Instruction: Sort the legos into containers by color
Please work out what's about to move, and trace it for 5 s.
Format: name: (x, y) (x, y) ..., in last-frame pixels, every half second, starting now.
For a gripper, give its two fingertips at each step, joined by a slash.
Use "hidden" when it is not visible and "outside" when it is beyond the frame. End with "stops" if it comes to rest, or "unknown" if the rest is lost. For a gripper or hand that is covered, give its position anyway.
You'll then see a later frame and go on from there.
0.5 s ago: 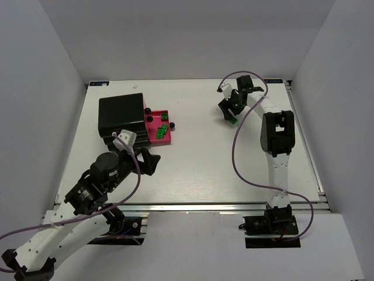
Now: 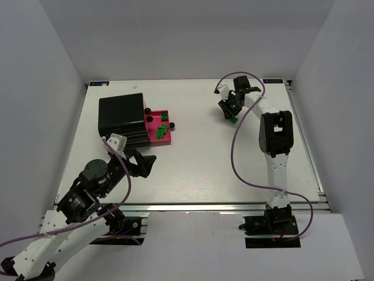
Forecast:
green lego brick: (232, 119) (202, 119) (172, 119) (160, 124) (151, 133) (151, 133) (149, 133) hidden hidden hidden hidden
pink drawer with black knob: (157, 128) (157, 128) (157, 128) (157, 128) (157, 128) (157, 128) (156, 128) (153, 128) (148, 128) (144, 128) (142, 128)
robot's right gripper: (226, 118)/(229, 115) (191, 127)/(193, 123) (164, 114)/(168, 113) (156, 118)/(163, 117) (167, 113)/(167, 113) (177, 119)/(177, 119) (177, 126)/(177, 126) (168, 130)/(171, 129) (162, 131)/(165, 130) (159, 134)/(163, 133) (155, 137)/(161, 135)

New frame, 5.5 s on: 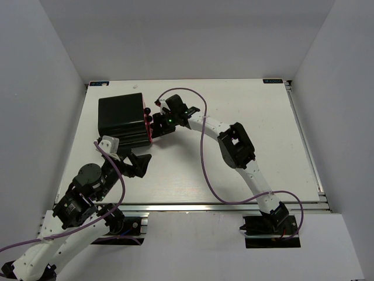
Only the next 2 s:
robot's left gripper: (132, 148)/(150, 154) (132, 148)/(150, 154) (132, 148)/(150, 154) (136, 148)/(154, 155) (152, 145)/(169, 154)
robot's right gripper: (152, 138)/(159, 135) (151, 139)/(158, 137) (152, 140)/(160, 137) (186, 138)/(198, 128) (216, 145)/(231, 133)

